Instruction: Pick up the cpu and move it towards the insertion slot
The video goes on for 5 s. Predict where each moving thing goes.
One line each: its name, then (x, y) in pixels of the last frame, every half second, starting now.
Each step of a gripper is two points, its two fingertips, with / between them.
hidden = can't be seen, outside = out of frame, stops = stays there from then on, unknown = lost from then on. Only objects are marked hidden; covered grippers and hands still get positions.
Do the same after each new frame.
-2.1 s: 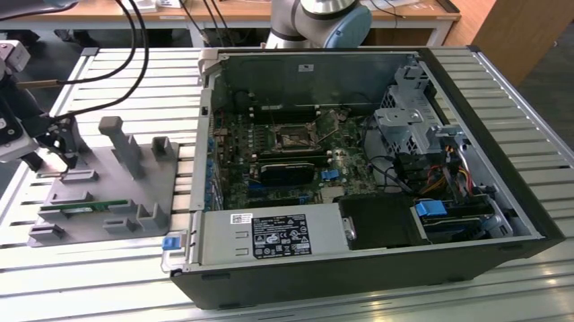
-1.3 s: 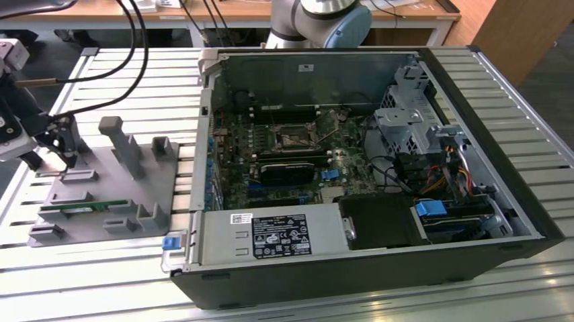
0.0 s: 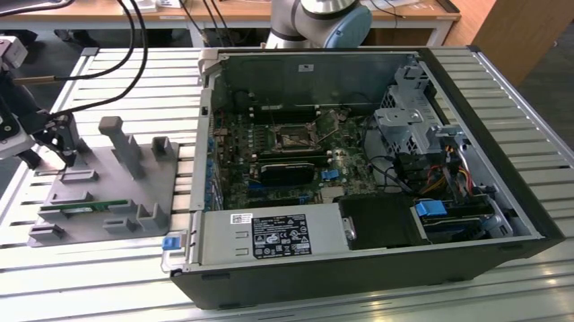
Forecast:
silver square CPU: (50, 162) (50, 162) (49, 161) (49, 161) (48, 161) (48, 160) (48, 160) (47, 158) (45, 157) (42, 154) (40, 152)
black robot gripper: (33, 167)/(70, 164) (33, 167)/(70, 163) (32, 167)/(69, 163) (32, 166)/(69, 162) (31, 165)/(69, 162) (31, 165)/(68, 161) (30, 165)/(68, 161) (30, 164)/(67, 160) (28, 162)/(66, 159) (25, 159)/(63, 156) (22, 157)/(61, 153)

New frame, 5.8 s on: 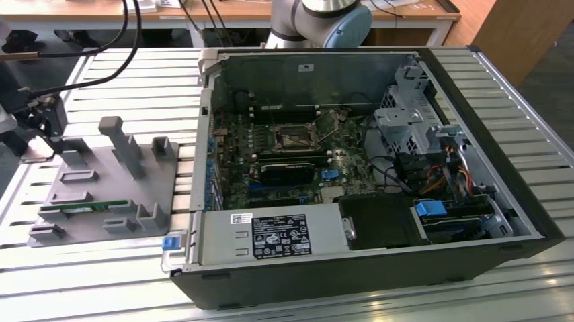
silver square CPU: (38, 149) (37, 148) (35, 147) (34, 147) (33, 146) (33, 145) (31, 145) (30, 144) (29, 142) stops
black robot gripper: (20, 155)/(58, 151) (18, 154)/(57, 150) (17, 152)/(56, 149) (15, 151)/(55, 148) (15, 151)/(54, 147) (14, 150)/(53, 146) (13, 149)/(53, 146) (11, 148)/(52, 145) (10, 147)/(51, 143) stops

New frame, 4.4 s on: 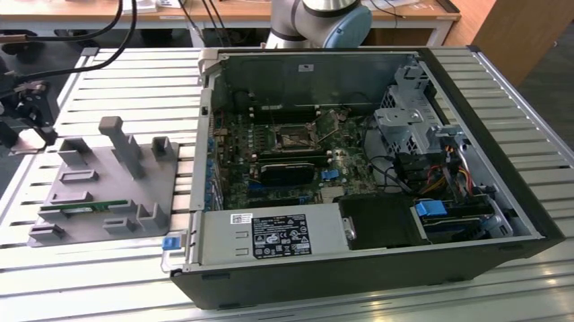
silver square CPU: (28, 141) (27, 140) (25, 139) (22, 136) (20, 133) (18, 132) (17, 131) (15, 130) (14, 130) stops
black robot gripper: (9, 146)/(50, 142) (7, 145)/(49, 141) (5, 143)/(48, 140) (3, 140)/(45, 137) (0, 138)/(43, 135) (0, 137)/(42, 133) (0, 136)/(41, 132) (0, 134)/(40, 131) (0, 133)/(39, 131) stops

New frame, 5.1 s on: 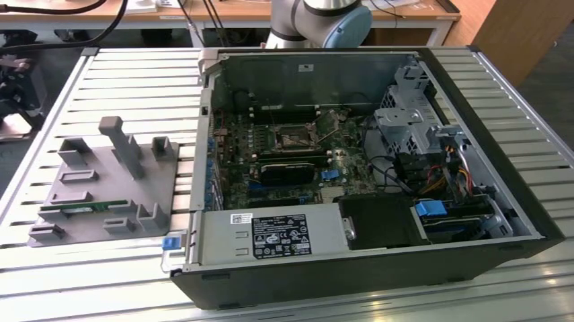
silver square CPU: (12, 127) (10, 125) (8, 123) (5, 120) (2, 116) (1, 113) (0, 109) (0, 106) stops
black robot gripper: (0, 131)/(37, 127) (0, 129)/(35, 125) (0, 127)/(33, 123) (0, 123)/(30, 120) (0, 119)/(27, 116) (0, 116)/(25, 112) (0, 113)/(22, 110) (0, 110)/(19, 107) (0, 108)/(18, 106) (0, 107)/(16, 104) (0, 105)/(14, 102)

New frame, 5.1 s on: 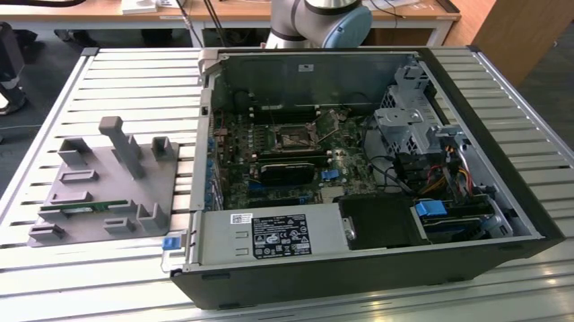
black robot gripper: (0, 105)/(13, 102) (0, 103)/(12, 100) (0, 101)/(10, 99) (0, 100)/(8, 97) (0, 97)/(6, 94) (0, 95)/(4, 92) outside outside outside outside outside

